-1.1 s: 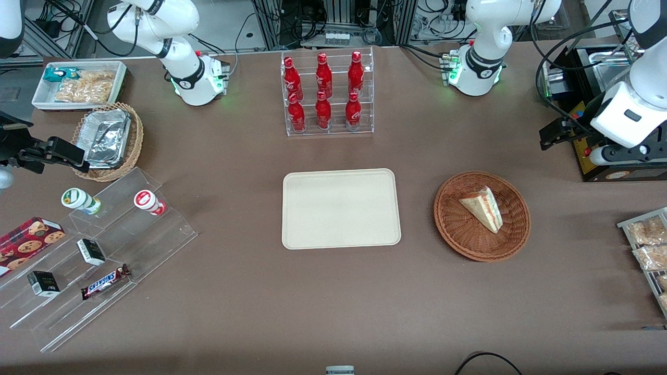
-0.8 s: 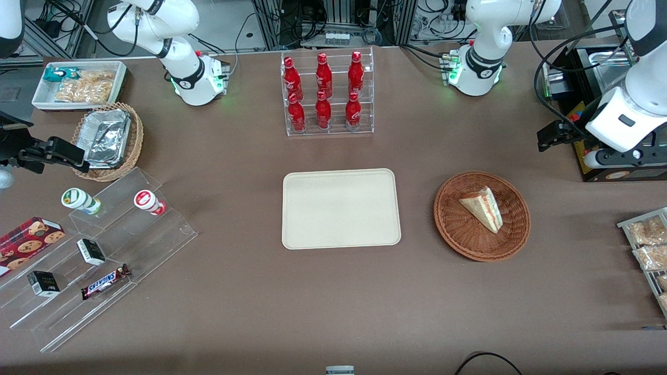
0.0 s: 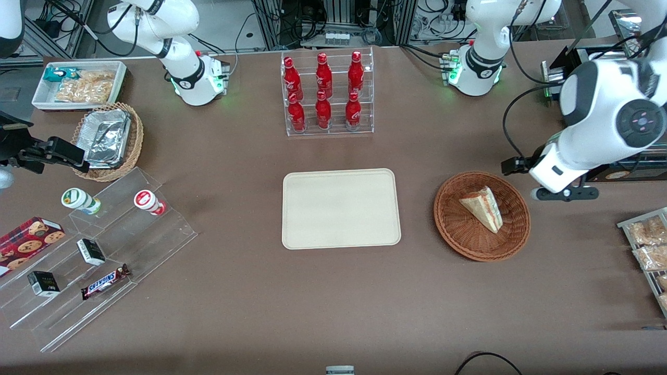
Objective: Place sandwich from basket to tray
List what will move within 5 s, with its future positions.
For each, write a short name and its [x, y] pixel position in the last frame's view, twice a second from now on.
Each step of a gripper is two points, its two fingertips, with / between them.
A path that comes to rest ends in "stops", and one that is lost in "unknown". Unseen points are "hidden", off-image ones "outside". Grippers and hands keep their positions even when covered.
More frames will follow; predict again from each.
triangular sandwich: [483, 208] [483, 208] [483, 208] [483, 208] [483, 208] [484, 207] [466, 211] [431, 218] [381, 217] [351, 210] [341, 209]
gripper: [506, 173]/[540, 172] [488, 190]/[517, 186] [484, 201]/[504, 182] [481, 212]/[494, 190] [477, 213]/[487, 193] [480, 202]/[484, 197] [485, 197]/[490, 195] [430, 203]/[435, 202] [381, 205]/[385, 204] [351, 195]/[355, 194] [339, 198]/[344, 197]

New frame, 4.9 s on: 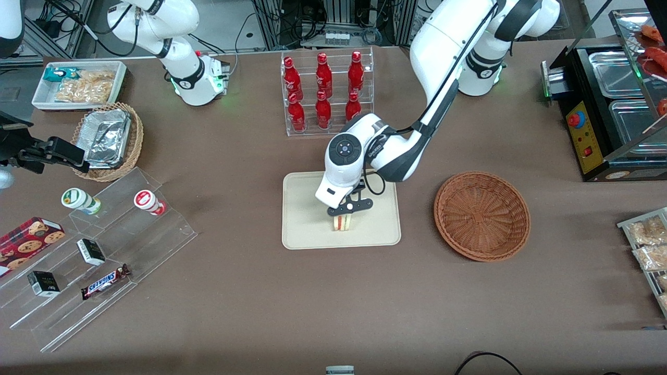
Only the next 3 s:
gripper: [340, 198]/[344, 197] [330, 198]/[347, 194] [329, 201]/[357, 193] [376, 208]/[406, 199] [431, 211]/[463, 201] [480, 182]/[515, 180] [520, 153]/[558, 155]

